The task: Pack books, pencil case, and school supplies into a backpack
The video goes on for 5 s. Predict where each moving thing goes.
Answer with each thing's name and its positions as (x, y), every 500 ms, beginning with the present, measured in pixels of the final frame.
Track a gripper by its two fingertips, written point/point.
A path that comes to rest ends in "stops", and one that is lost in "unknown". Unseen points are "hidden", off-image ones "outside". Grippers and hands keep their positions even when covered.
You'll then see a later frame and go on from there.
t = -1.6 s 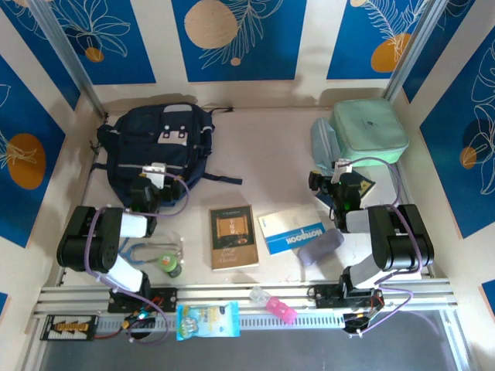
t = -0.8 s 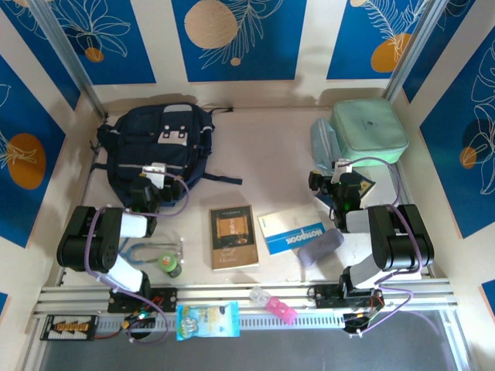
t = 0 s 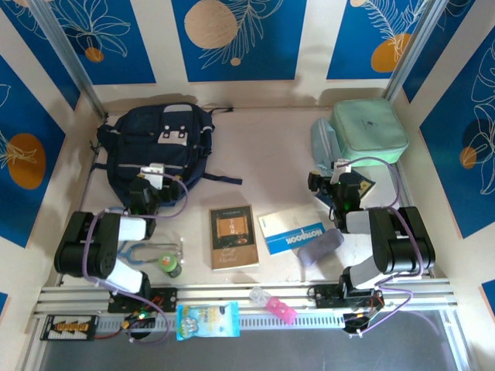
navy backpack: (157, 154) (157, 154) (158, 154) (169, 156) (201, 160) (217, 163) (217, 160) (216, 154) (213, 149) (208, 146) (205, 144)
left gripper: (176, 185)/(176, 189) (183, 159)/(183, 164) (191, 132)/(190, 140) (209, 131)/(208, 136) (241, 151)/(238, 156) (234, 167)/(227, 174) (211, 169)/(203, 176) (208, 158)/(202, 165) (217, 162)/(210, 170) (239, 168)/(233, 179) (248, 155)/(244, 168)
right gripper: (311, 180)/(311, 184) (292, 171)/(293, 176) (272, 162)/(274, 168) (262, 160)/(265, 166) (265, 165)/(269, 172) (266, 165)/(272, 174) (260, 163)/(270, 174) (257, 165)/(265, 173) (253, 160)/(257, 167) (246, 148)/(250, 155) (242, 139)/(247, 145)

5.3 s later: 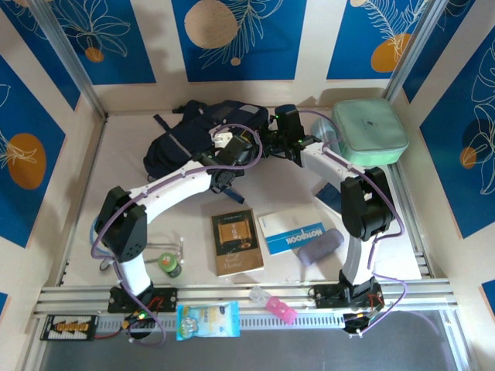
navy backpack: (205, 144) (205, 144) (205, 144) (205, 144) (210, 144) (213, 144) stops
left gripper: (249, 154)/(244, 165) (248, 155)/(245, 163) (247, 157)/(245, 161) (241, 161)/(239, 164) (221, 173)/(220, 176) (214, 177)/(212, 180) (215, 179)/(214, 182) (213, 182)/(212, 185) (211, 183)/(210, 186) (214, 182)/(213, 185) (209, 186)/(207, 189)
right gripper: (241, 137)/(246, 143) (241, 137)/(246, 143) (241, 137)/(246, 143) (242, 138)/(247, 145) (250, 142)/(254, 148) (253, 144)/(257, 150) (253, 144)/(257, 150) (254, 144)/(258, 150) (254, 144)/(258, 150) (254, 144)/(258, 150) (257, 144)/(262, 152)

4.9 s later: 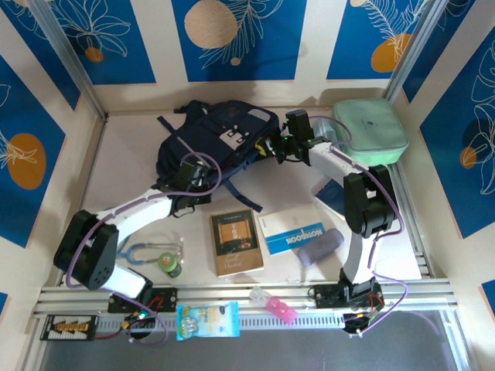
navy backpack: (215, 145) (217, 147) (229, 150) stops
left gripper: (211, 185)/(210, 189) (200, 188)/(199, 191) (222, 185)/(221, 189) (232, 184)/(230, 188) (228, 186)/(226, 190) (212, 183)/(210, 186) (210, 181)/(209, 185) (223, 182)/(221, 188) (235, 183)/(233, 190) (239, 184)/(237, 190) (229, 184)/(227, 188)
right gripper: (256, 145)/(260, 151) (262, 142)/(271, 156) (253, 161)/(267, 180) (244, 171)/(256, 190) (240, 176)/(247, 187) (243, 174)/(247, 181) (247, 171)/(253, 180) (251, 170)/(259, 183) (255, 170)/(265, 186) (258, 174)/(265, 185) (263, 175)/(267, 181)

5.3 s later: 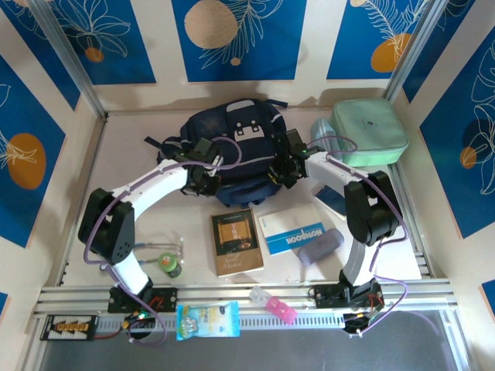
brown book: (237, 243) (237, 243) (237, 243) (237, 243) (237, 243) (237, 243) (237, 243) (238, 240) (242, 236) stops
left gripper: (219, 182)/(217, 185) (205, 176)/(204, 179) (199, 162)/(198, 165) (189, 156)/(188, 160) (194, 167)/(186, 177) (212, 207)/(191, 220) (223, 225)/(199, 235) (226, 224)/(208, 233) (230, 217)/(215, 226) (235, 216)/(221, 223) (232, 220)/(216, 227)
right gripper: (268, 172)/(272, 178) (270, 168)/(274, 173) (273, 166)/(277, 171) (253, 166)/(260, 174) (255, 160)/(263, 171) (249, 216)/(252, 221) (248, 223)/(252, 226) (250, 223)/(254, 226) (252, 222)/(258, 225) stops

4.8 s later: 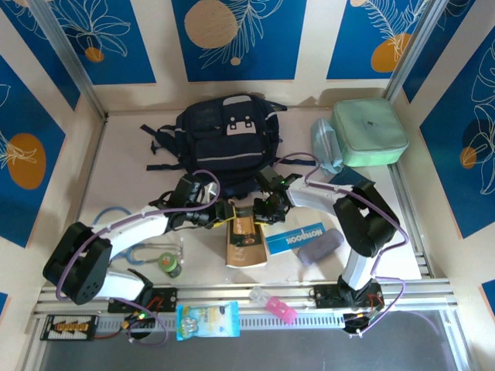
brown book: (244, 236) (239, 236) (237, 237) (237, 237) (240, 234) (241, 201) (237, 152) (243, 130) (242, 126) (252, 127) (288, 143)
left gripper: (235, 217)/(220, 224) (227, 225)/(207, 234) (226, 229)/(208, 236) (228, 230)/(211, 237) (229, 228)/(221, 232) (230, 197)/(226, 202) (220, 153)/(219, 158) (232, 132)/(230, 138) (230, 127)/(228, 133) (234, 129)/(231, 137) (242, 146)/(235, 155)
right gripper: (254, 222)/(260, 225) (252, 221)/(257, 223) (251, 220)/(257, 223) (251, 220)/(257, 223) (251, 220)/(257, 223) (261, 194)/(273, 204) (272, 160)/(285, 178) (257, 148)/(259, 171) (257, 134)/(257, 156) (272, 138)/(274, 148) (302, 149)/(304, 155)

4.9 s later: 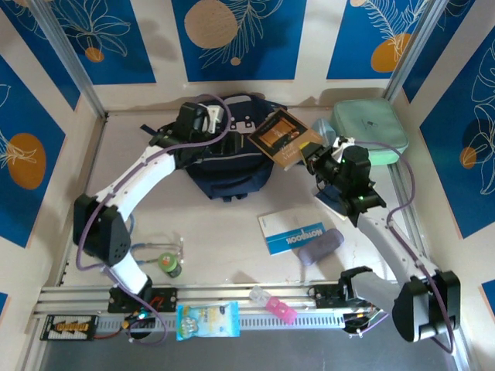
navy backpack: (227, 145) (227, 145) (227, 145) (229, 146) (232, 148) (233, 148) (233, 148) (231, 148) (228, 147) (207, 157) (207, 157)
brown book: (285, 138) (299, 159) (300, 164) (307, 161) (285, 165) (254, 160) (236, 146) (235, 146) (232, 145) hidden hidden
white and blue notebook: (292, 229) (292, 229) (292, 229) (292, 229) (292, 229) (292, 229) (292, 229) (292, 229) (292, 229) (292, 229) (289, 219)
left gripper: (243, 140)/(236, 151) (241, 172)/(231, 175) (236, 168)/(232, 170) (233, 151)/(231, 153) (232, 138)/(230, 141) (231, 136)/(228, 138) (229, 134)/(227, 137) (226, 134)/(224, 136) (222, 137)/(220, 139) (209, 162)/(207, 164) (230, 167)/(224, 172)
right gripper: (299, 145)/(302, 151) (311, 163)/(312, 169) (312, 167)/(314, 172) (319, 166)/(321, 171) (298, 168)/(300, 173) (268, 159)/(269, 165) (249, 144)/(251, 152) (249, 140)/(255, 155) (259, 148)/(268, 169) (283, 172)/(292, 183) (284, 176)/(294, 188)

